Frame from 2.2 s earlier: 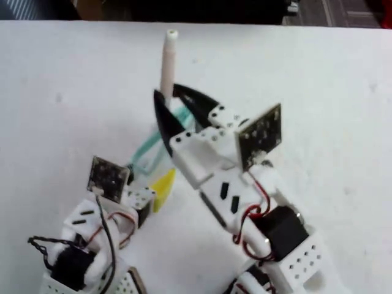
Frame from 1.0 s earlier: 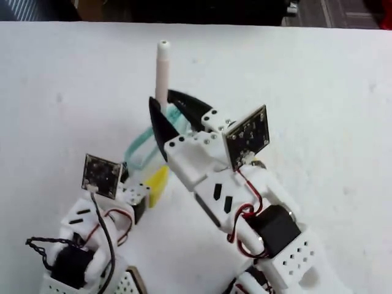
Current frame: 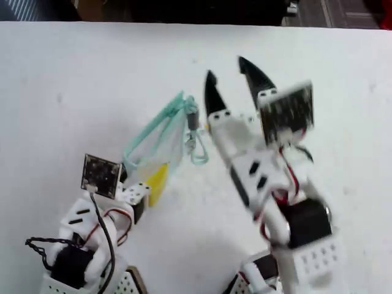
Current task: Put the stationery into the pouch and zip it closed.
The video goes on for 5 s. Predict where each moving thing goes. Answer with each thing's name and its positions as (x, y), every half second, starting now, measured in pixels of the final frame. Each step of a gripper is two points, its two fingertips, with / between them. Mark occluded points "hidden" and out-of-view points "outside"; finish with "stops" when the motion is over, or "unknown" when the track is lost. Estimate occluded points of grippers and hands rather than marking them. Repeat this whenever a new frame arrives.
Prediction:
yellow pen: (235, 146) (235, 146) (235, 146) (235, 141) (236, 143) (236, 144) (236, 144) (236, 144) (245, 139) (240, 129) (232, 119)
right gripper: (209, 70)/(239, 56) (236, 121)/(262, 110) (228, 146)/(249, 131) (230, 147)/(244, 136) (231, 146)/(241, 140) (232, 146)/(240, 140) (232, 146)/(240, 140) (232, 146)/(241, 140) (241, 142)/(251, 137) (236, 134)/(247, 129) (226, 126)/(240, 121)

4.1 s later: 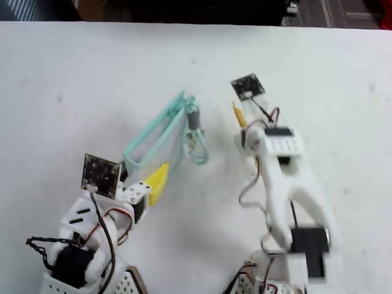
pink pen: hidden hidden hidden hidden hidden hidden hidden hidden (154, 163) (116, 152) (94, 144)
yellow pen: (247, 137) (239, 127) (230, 117) (217, 108) (185, 107) (153, 105) hidden hidden hidden hidden (97, 156)
mesh pouch with teal zipper: (159, 143) (159, 143) (159, 143) (159, 143) (160, 144) (160, 145) (158, 145) (154, 144) (149, 143) (108, 140) (81, 138)
left gripper: (145, 153)/(168, 162) (145, 153)/(168, 162) (145, 153)/(168, 162) (145, 153)/(168, 162) (145, 153)/(168, 162) (145, 153)/(168, 162) (142, 153)/(164, 161) (139, 152)/(156, 158) (135, 151)/(148, 156) (93, 148)/(108, 147) (65, 147)/(82, 145)
right gripper: (244, 141)/(253, 136) (234, 133)/(246, 128) (224, 124)/(239, 119) (210, 118)/(227, 113) (179, 117)/(194, 112) (149, 117)/(162, 111) (152, 111)/(168, 103) (179, 100)/(200, 89) (205, 90)/(232, 75) (199, 111)/(221, 96) (176, 136)/(188, 115)

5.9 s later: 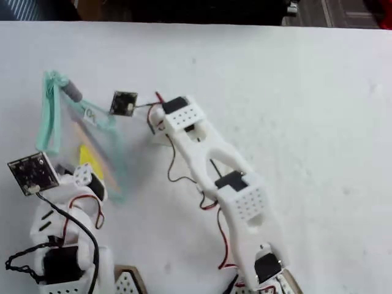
pink pen: (94, 144) (94, 144) (103, 145) (140, 150) (168, 153) hidden hidden hidden hidden hidden hidden
yellow pen: (97, 156) (97, 156) (105, 157) (137, 159) (163, 161) (161, 166) (160, 171) stops
mesh pouch with teal zipper: (81, 138) (81, 138) (92, 138) (131, 140) (162, 142) (160, 147) (159, 152) stops
green and white glue stick: hidden hidden (223, 124) (250, 131) (271, 136) hidden hidden hidden hidden hidden hidden
left gripper: (65, 147)/(82, 145) (65, 147)/(82, 145) (75, 147)/(93, 146) (115, 148)/(133, 151) (147, 148)/(166, 155) (146, 150)/(165, 157) (145, 151)/(164, 160) stops
right gripper: (170, 140)/(177, 116) (178, 138)/(185, 115) (212, 139)/(219, 116) (239, 145)/(247, 123) (261, 152)/(271, 130) (264, 159)/(276, 138) (265, 166)/(279, 145) (262, 167)/(278, 150) (261, 164)/(275, 151) stops

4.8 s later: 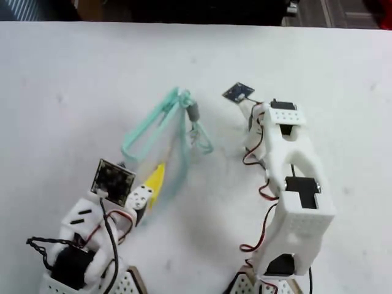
mesh pouch with teal zipper: (157, 154) (157, 154) (161, 158) (163, 160) stops
white and pale blue eraser: hidden hidden hidden hidden (230, 131) (191, 132) (155, 137) (154, 139) hidden hidden (145, 167)
left gripper: (146, 153)/(165, 162) (146, 153)/(165, 162) (153, 158)/(171, 169) (159, 161)/(175, 173) stops
right gripper: (263, 162)/(274, 153) (263, 162)/(274, 153) (258, 156)/(270, 146) (250, 132)/(265, 121) (215, 113)/(232, 97) (163, 118)/(178, 100) (134, 131)/(147, 114) (135, 134)/(148, 119) (143, 131)/(164, 107) (189, 106)/(218, 85) (263, 67)/(295, 59)

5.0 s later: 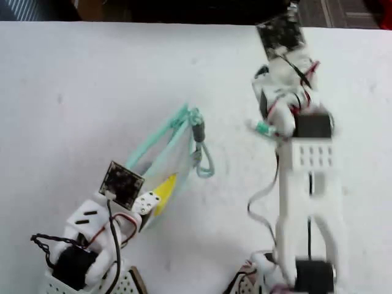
green and white glue stick: (269, 132) hidden hidden hidden (267, 135) (267, 135) (272, 123) (278, 101) (260, 98) (199, 115) (156, 118)
right gripper: (263, 67)/(295, 59) (264, 134)/(286, 116) (262, 140)/(281, 122) (262, 140)/(277, 126) (264, 140)/(274, 129) (264, 140)/(274, 129) (267, 127)/(277, 116) (270, 103)/(285, 94) (246, 96)/(267, 86) (182, 111)/(205, 98) (140, 117)/(160, 104)

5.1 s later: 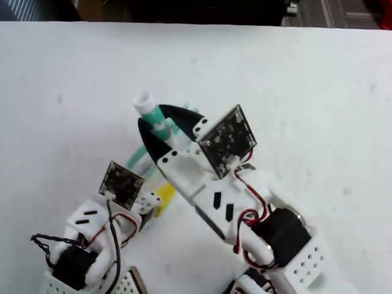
mesh pouch with teal zipper: (161, 162) (162, 162) (163, 162) (162, 162) (162, 162) (163, 161) (164, 161) (171, 158) (186, 152) (201, 146) hidden
green and white glue stick: (154, 119) (148, 132) hidden hidden hidden hidden hidden hidden hidden hidden hidden
left gripper: (160, 162)/(179, 175) (160, 162)/(179, 175) (160, 162)/(180, 175) (160, 162)/(180, 175) (160, 162)/(181, 175) (160, 162)/(181, 176) (160, 162)/(182, 177) (154, 160)/(180, 177) (141, 157)/(173, 174) (127, 154)/(165, 170) (129, 147)/(158, 165)
right gripper: (139, 118)/(159, 105) (133, 132)/(151, 118) (139, 131)/(158, 115) (174, 111)/(198, 95) (174, 137)/(205, 111) (162, 158)/(193, 130) (164, 155)/(188, 135) (172, 150)/(190, 136) (189, 142)/(202, 131) (206, 134)/(214, 126) (222, 164)/(230, 156)

